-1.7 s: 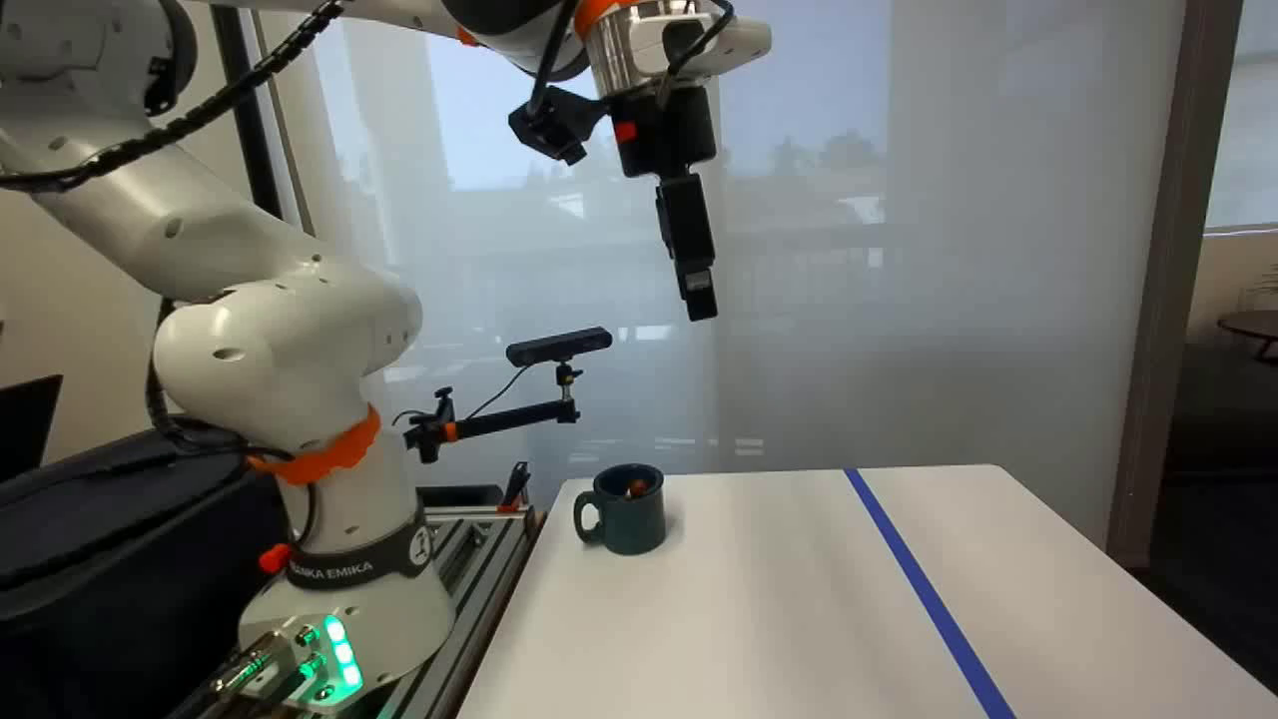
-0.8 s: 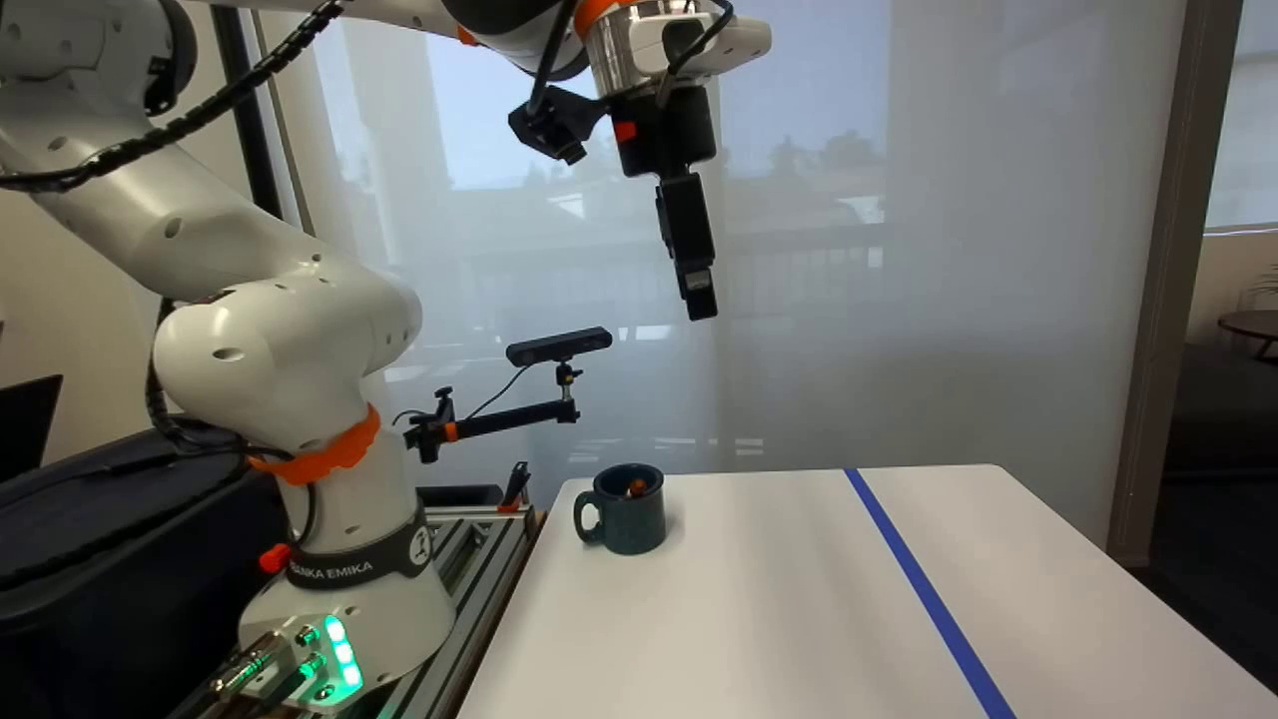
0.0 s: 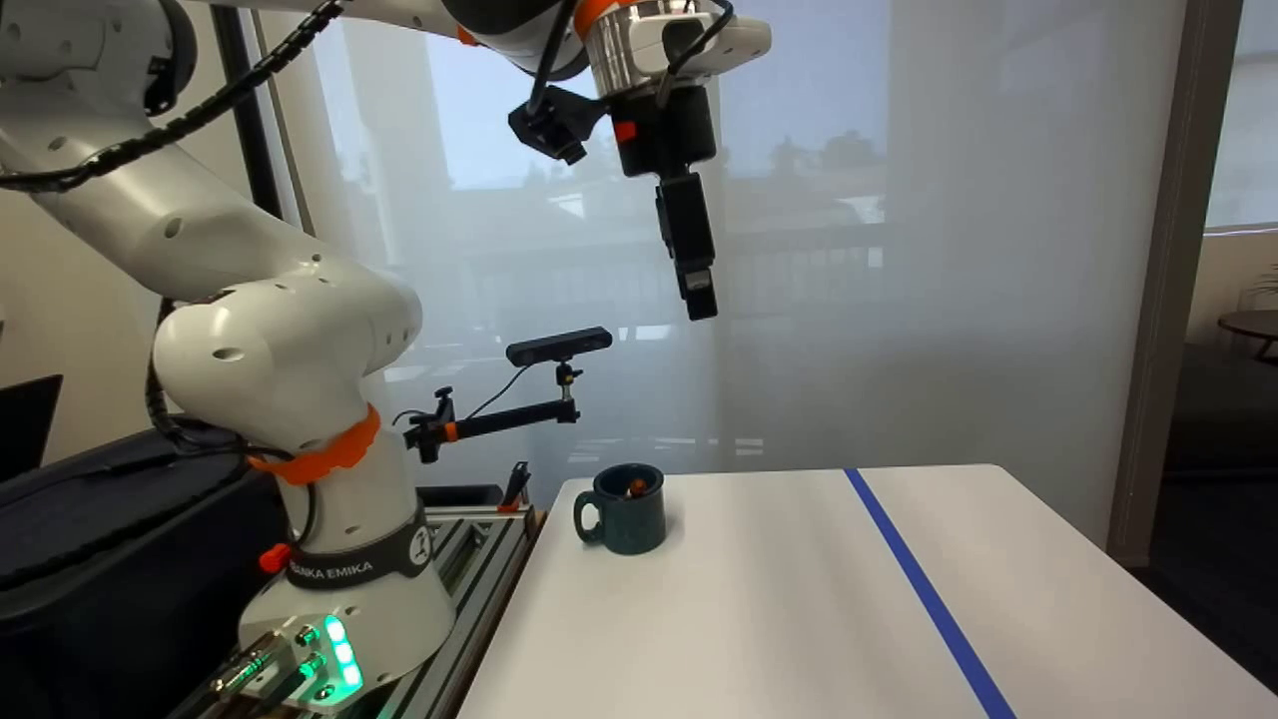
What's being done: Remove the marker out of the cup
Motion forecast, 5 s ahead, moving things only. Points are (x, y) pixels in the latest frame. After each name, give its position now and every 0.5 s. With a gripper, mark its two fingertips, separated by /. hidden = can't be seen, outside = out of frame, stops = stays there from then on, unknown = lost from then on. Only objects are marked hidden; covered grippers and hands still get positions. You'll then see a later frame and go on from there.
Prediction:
gripper: (705, 319)/(693, 301) (705, 319)/(693, 301) (705, 319)/(693, 301) (705, 319)/(693, 301) (700, 355)/(705, 318) (659, 404)/(691, 364) (655, 417)/(689, 376) (639, 428)/(680, 384) (624, 432)/(670, 394) (618, 446)/(667, 415) (607, 461)/(654, 432)

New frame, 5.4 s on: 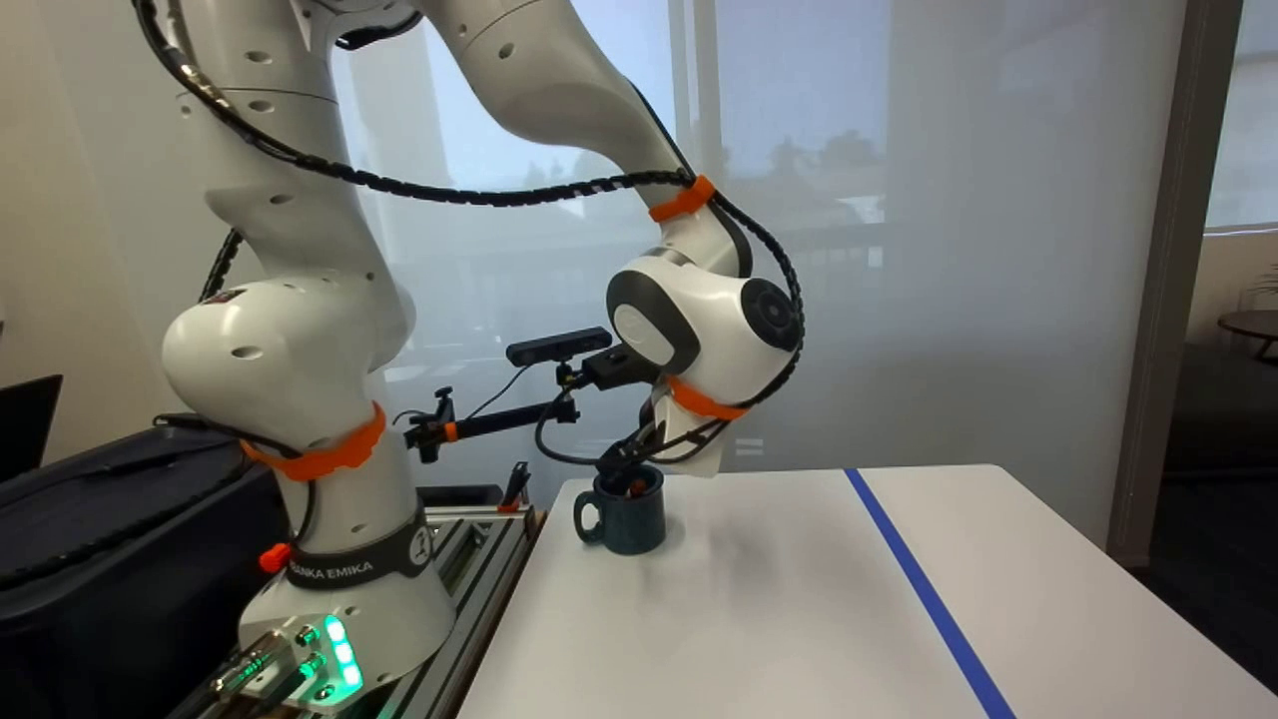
orange marker: (629, 501) (629, 501) (629, 501) (629, 501) (628, 501) (627, 501) (628, 496) (641, 473) (663, 455) hidden hidden
gripper: (607, 478)/(654, 449) (609, 491)/(655, 463) (616, 485)/(636, 472) (618, 488)/(635, 479) (617, 491)/(635, 481) (622, 489)/(632, 483) (623, 488)/(633, 482) (627, 456)/(636, 450) (662, 452)/(673, 445) (658, 503)/(672, 495) (629, 558)/(644, 551)

